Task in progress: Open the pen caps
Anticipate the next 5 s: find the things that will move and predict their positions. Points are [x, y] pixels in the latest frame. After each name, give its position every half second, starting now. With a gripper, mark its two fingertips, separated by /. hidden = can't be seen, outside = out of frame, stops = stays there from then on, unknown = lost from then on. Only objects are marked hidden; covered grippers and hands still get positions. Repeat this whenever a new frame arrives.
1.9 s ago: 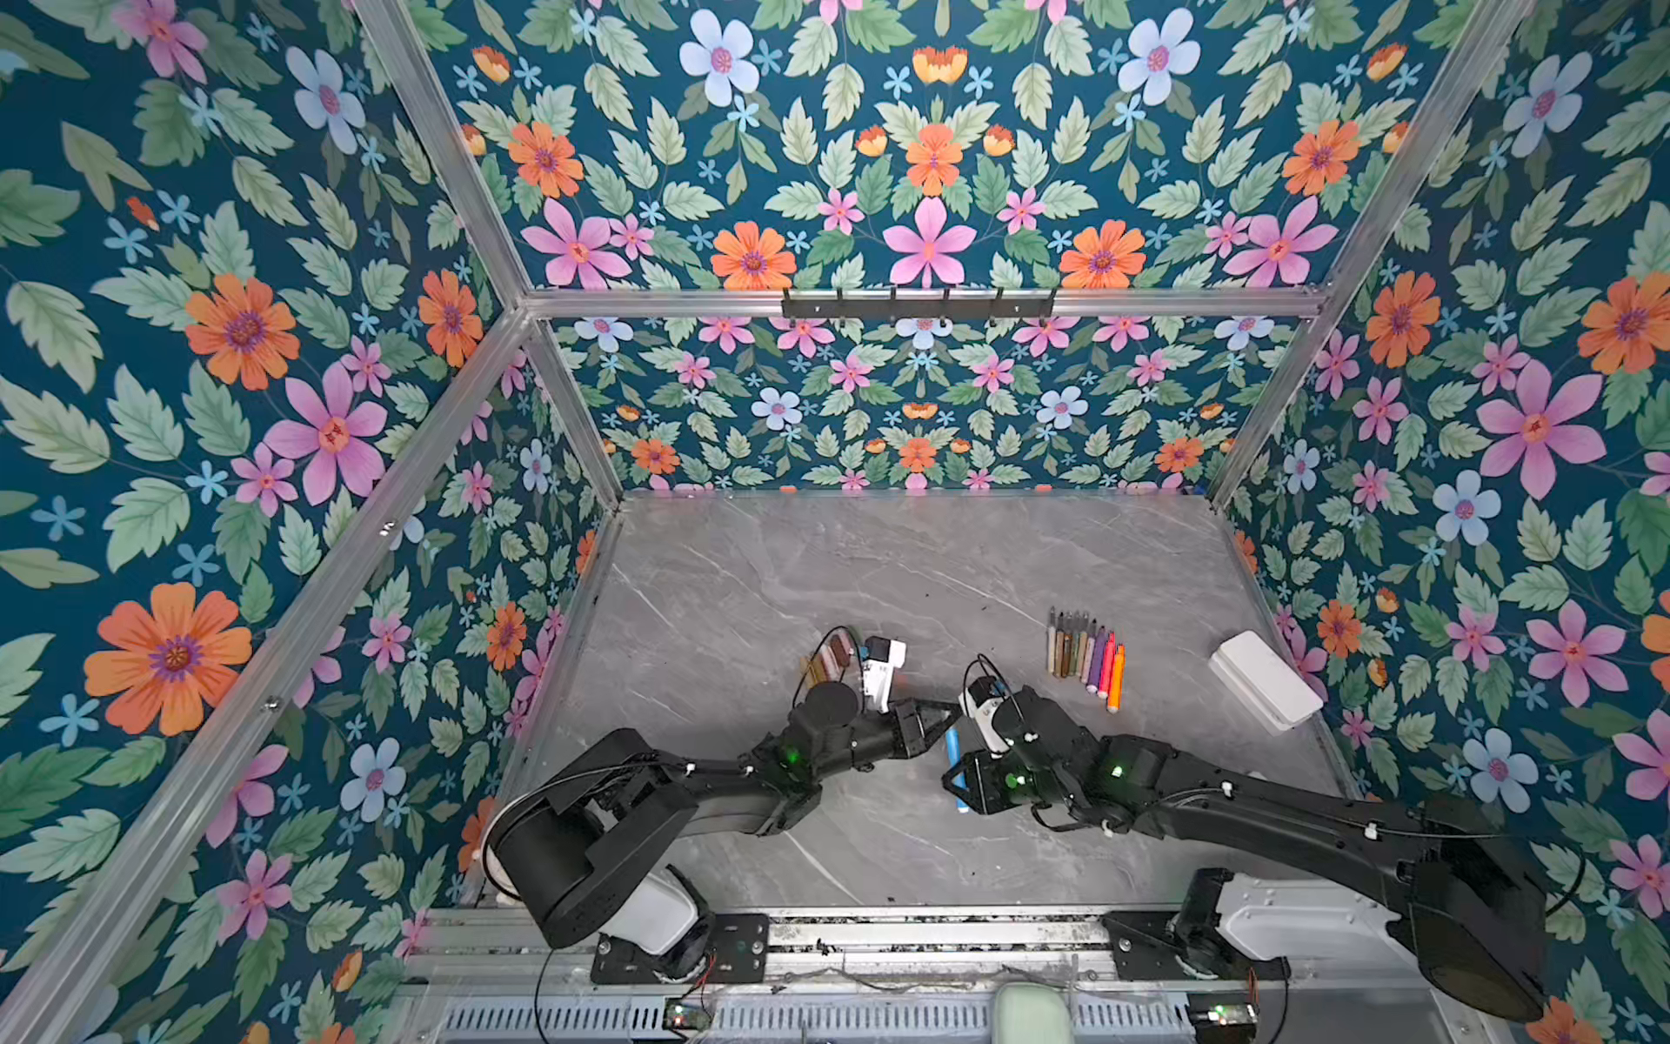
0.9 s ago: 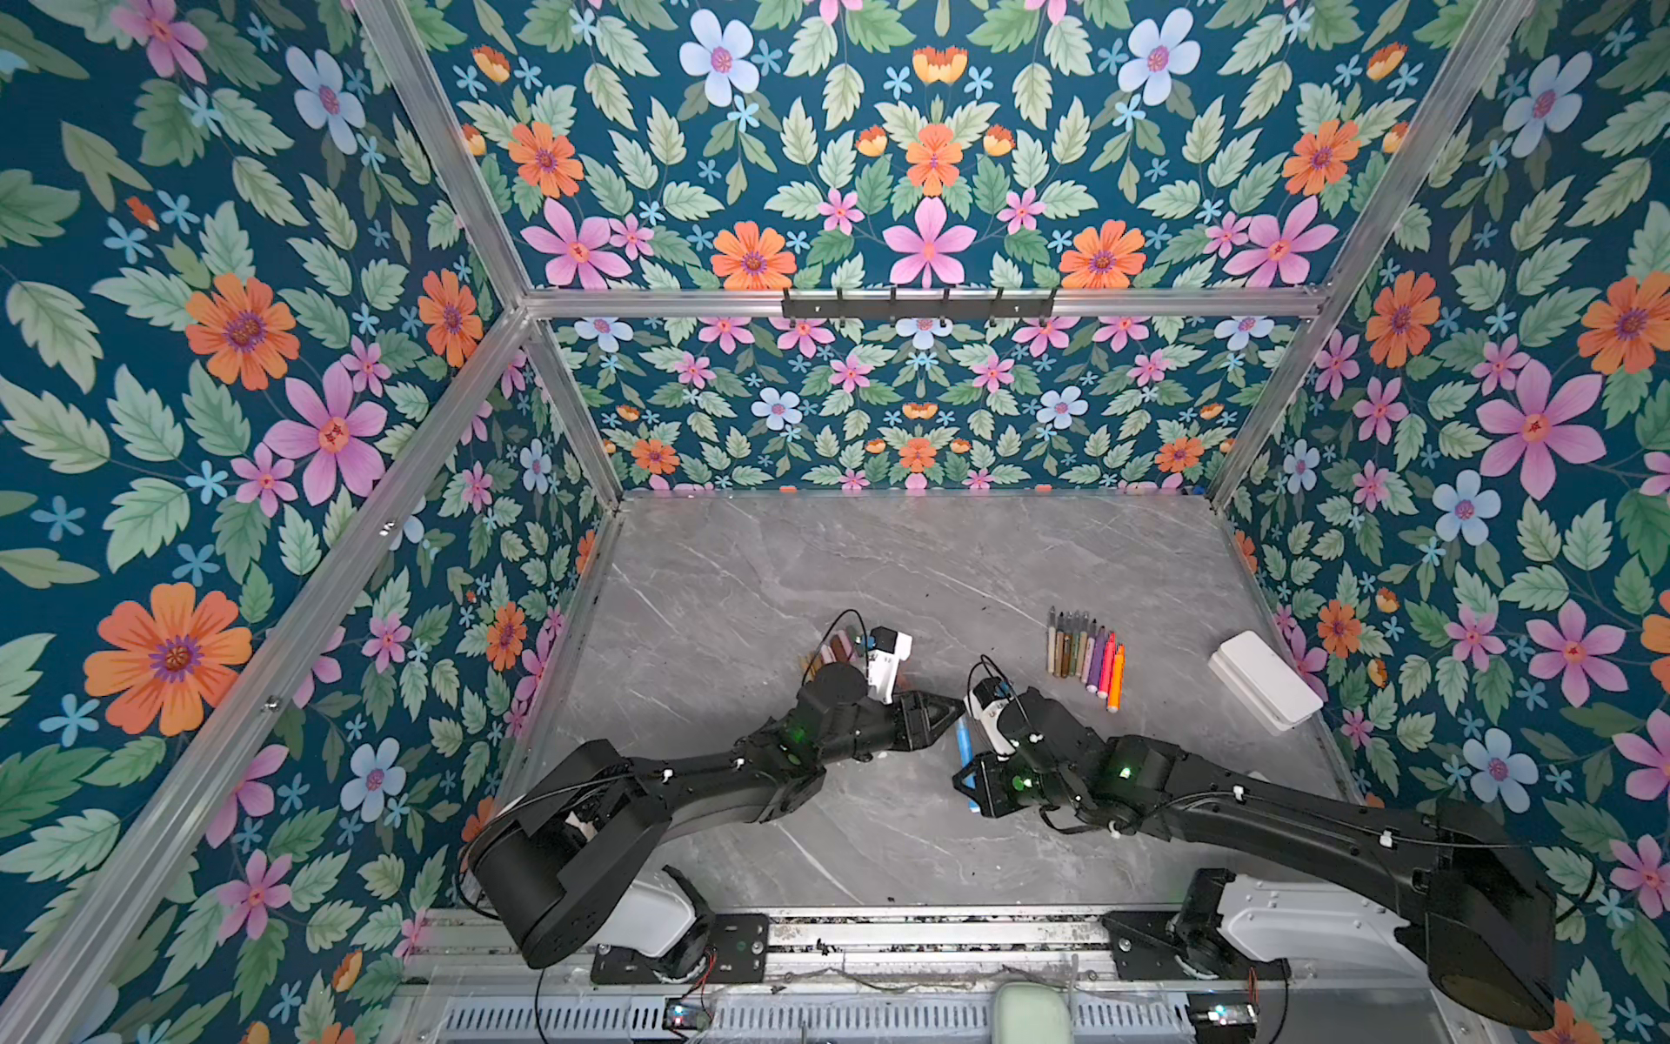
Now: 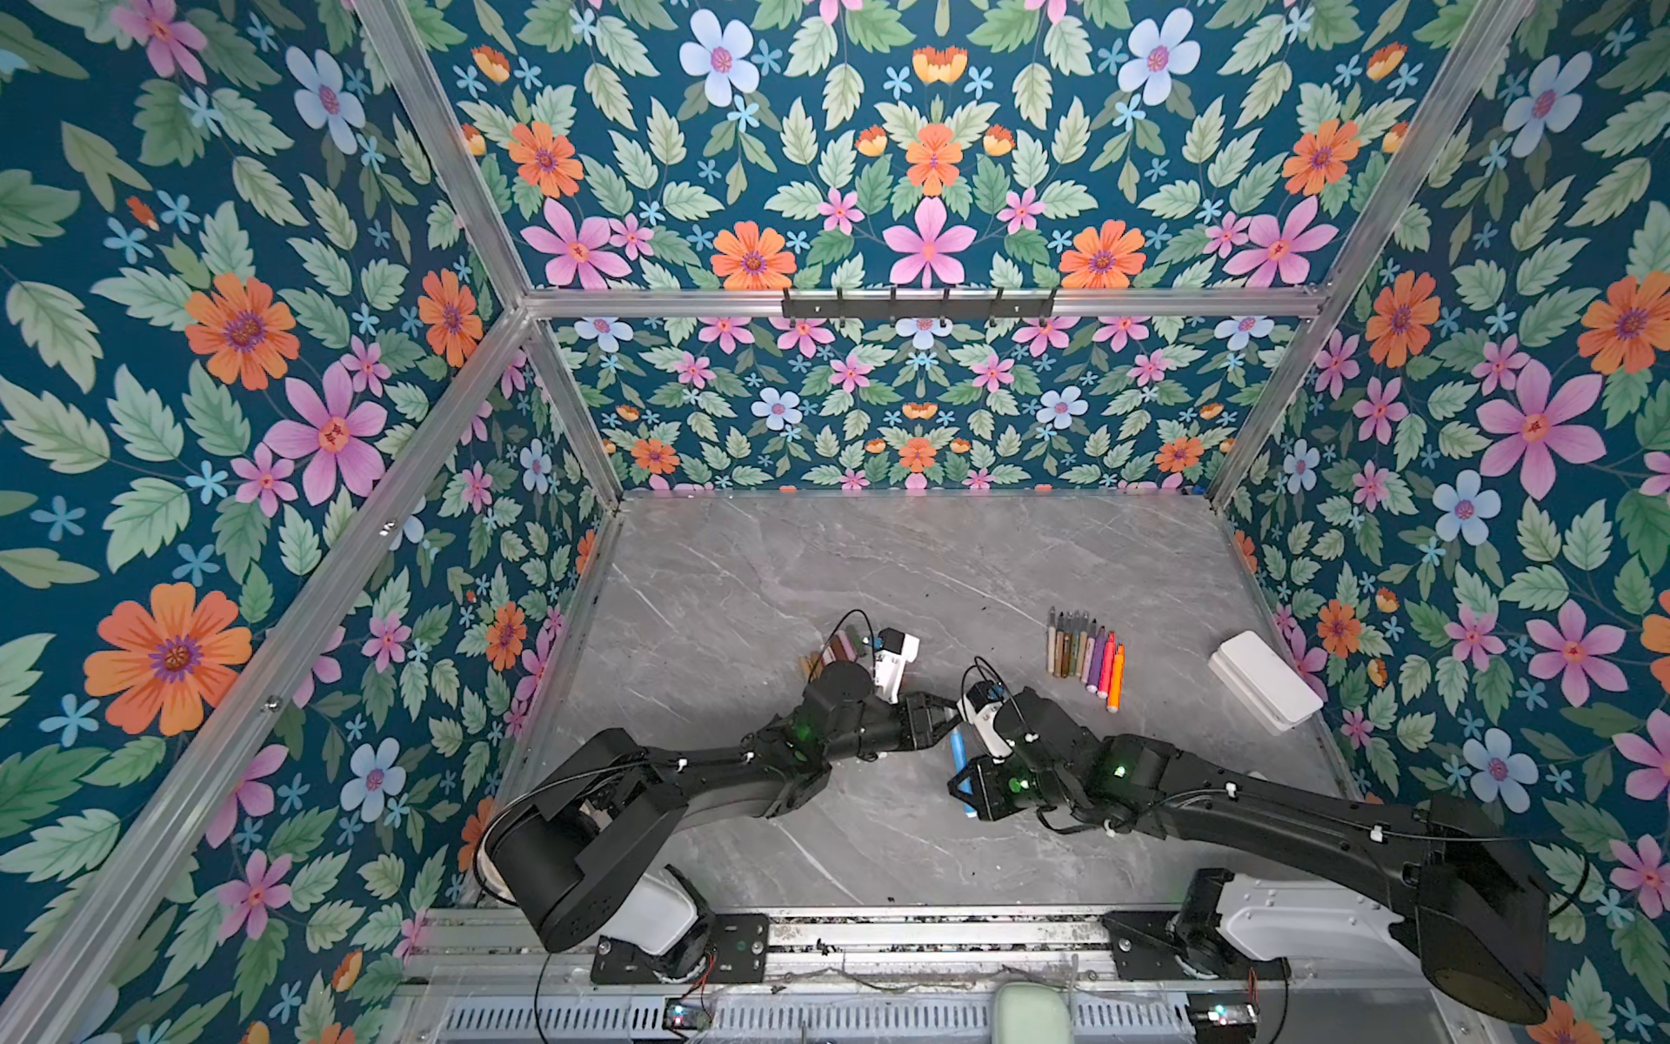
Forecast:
blue pen: [963, 767] [971, 762] [966, 771] [961, 781] [976, 775] [982, 773] [986, 771] [991, 769] [985, 776] [935, 805] [932, 806]
robot's left gripper: [958, 711]/[967, 710] [966, 707]/[970, 706] [965, 703]/[969, 702] [908, 611]/[911, 609] [883, 653]/[888, 651] [877, 691]/[882, 688] [876, 691]/[885, 688] [877, 688]/[886, 684] [887, 695]/[895, 692] [847, 688]/[857, 686] [847, 706]/[862, 705]
robot's right gripper: [951, 788]/[957, 786] [958, 783]/[968, 780] [959, 781]/[965, 779] [951, 801]/[958, 799] [968, 796]/[975, 794] [973, 796]/[980, 794] [976, 797]/[983, 796] [981, 795]/[988, 794] [980, 804]/[987, 802] [931, 835]/[938, 832] [928, 830]/[935, 827]

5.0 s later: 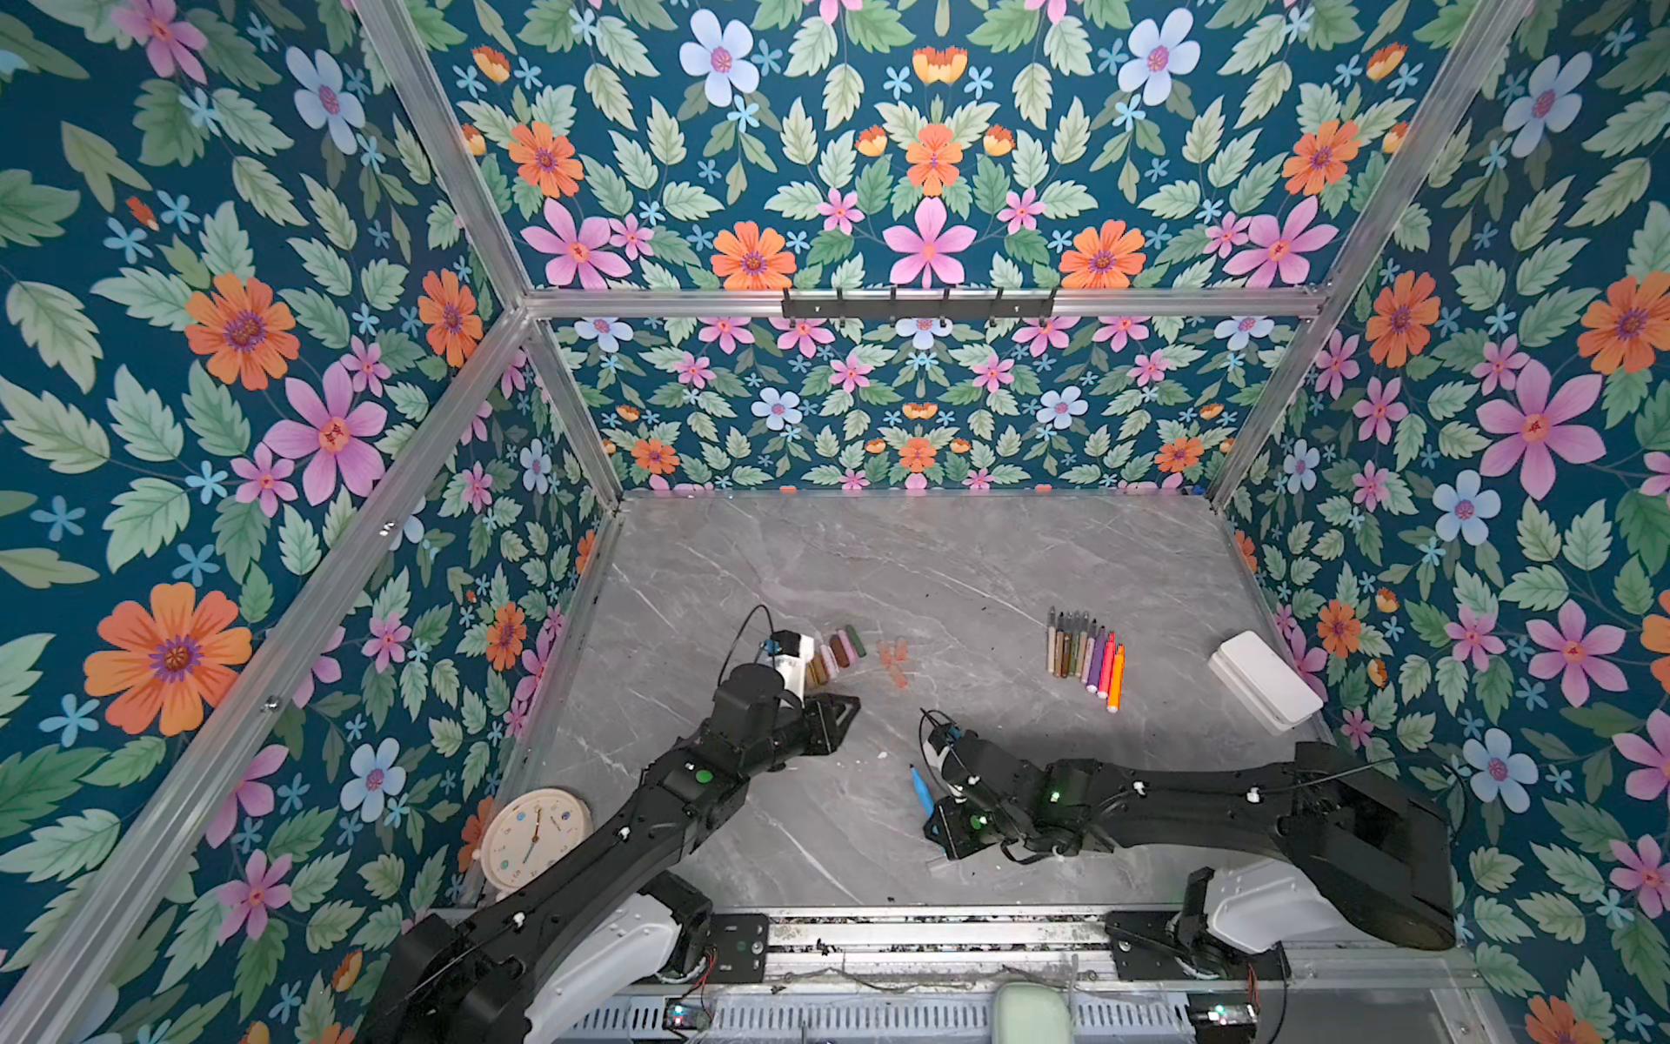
blue pen: [932, 806] [1008, 766] [1059, 739] [1062, 740] [1066, 744] [1070, 743] [1069, 736] stops
robot's left gripper: [847, 706]/[862, 705] [967, 877]/[982, 899] [951, 917]/[959, 929] [936, 843]/[946, 853] [902, 792]/[914, 800] [900, 777]/[917, 784] [822, 712]/[853, 715] [815, 718]/[848, 723] [816, 716]/[850, 721] [728, 685]/[802, 680] [674, 669]/[743, 649]
robot's right gripper: [928, 830]/[935, 827] [1029, 749]/[1036, 749] [1048, 766]/[1056, 766] [1052, 767]/[1059, 768] [1055, 773]/[1062, 773] [1070, 767]/[1078, 768] [1068, 740]/[1076, 742] [1059, 738]/[1071, 741] [1056, 738]/[1075, 742] [1088, 664]/[1158, 681] [1107, 666]/[1178, 670]

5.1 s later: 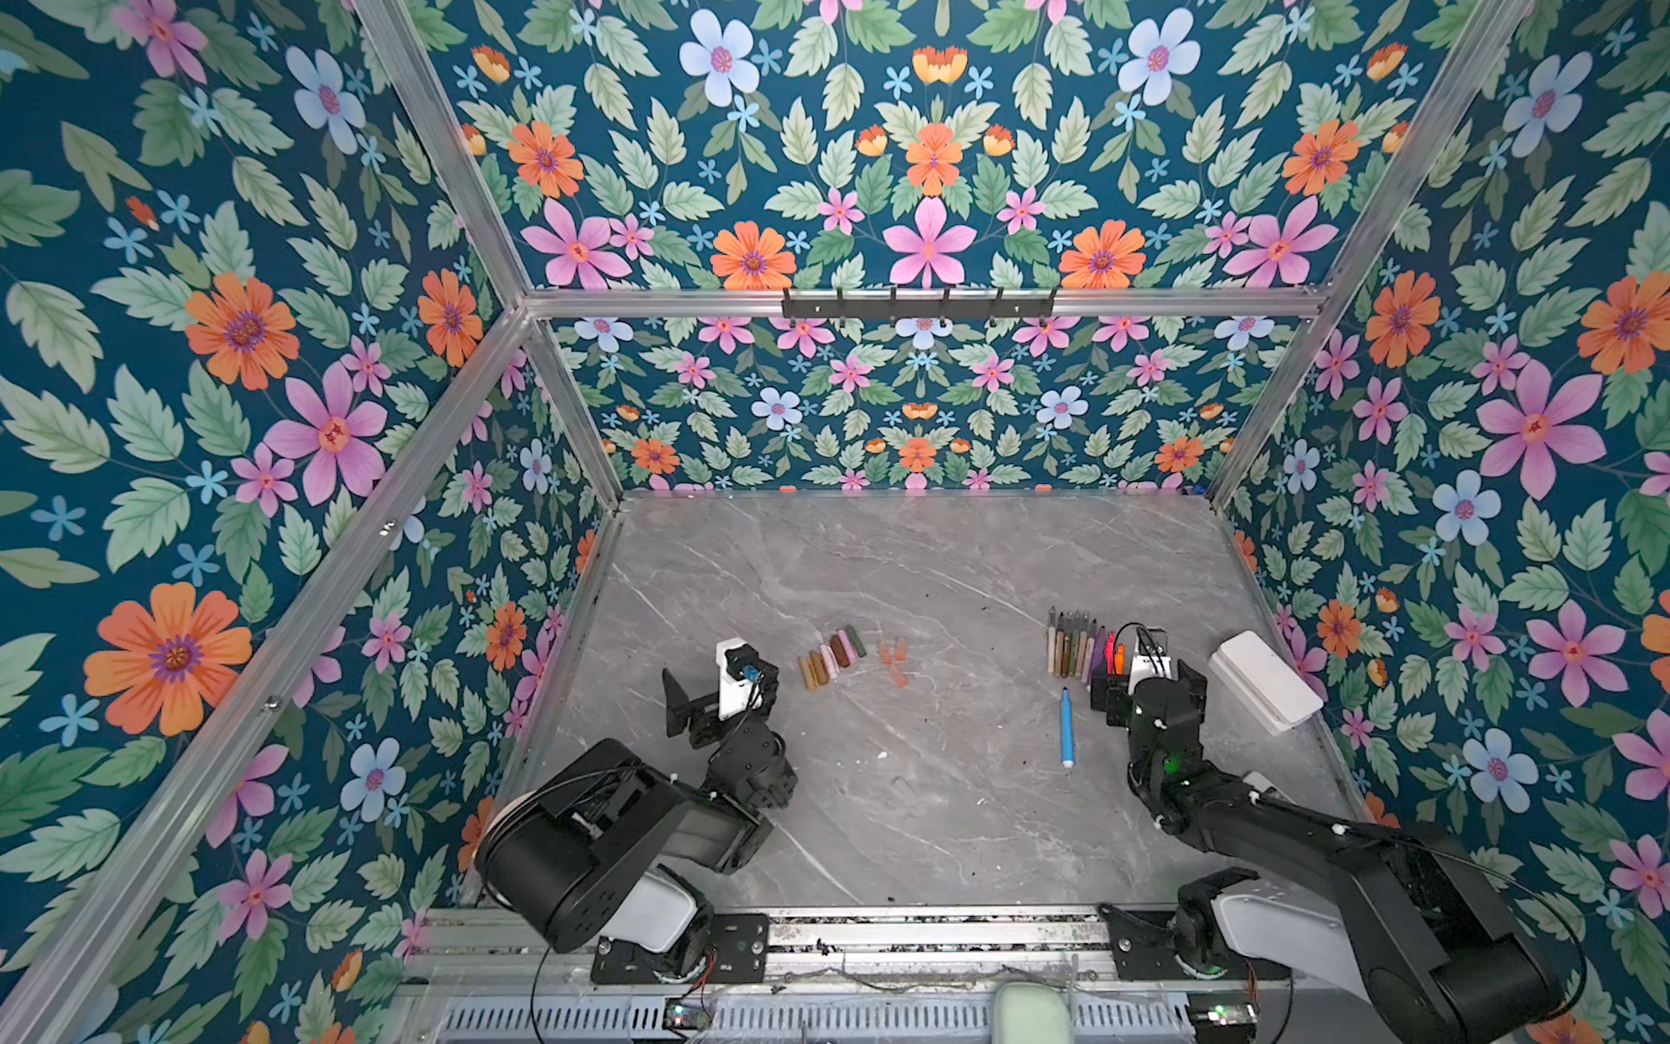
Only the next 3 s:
robot's left gripper: [666, 671]/[733, 650] [646, 676]/[709, 650] [596, 716]/[653, 663] [619, 672]/[683, 640] [635, 630]/[701, 613] [645, 637]/[709, 623] [647, 637]/[711, 624]
robot's right gripper: [1107, 662]/[1177, 666] [1100, 651]/[1168, 652] [1116, 644]/[1186, 652] [1114, 642]/[1184, 649] [1117, 638]/[1187, 645] [1145, 630]/[1215, 647] [1132, 631]/[1195, 644]

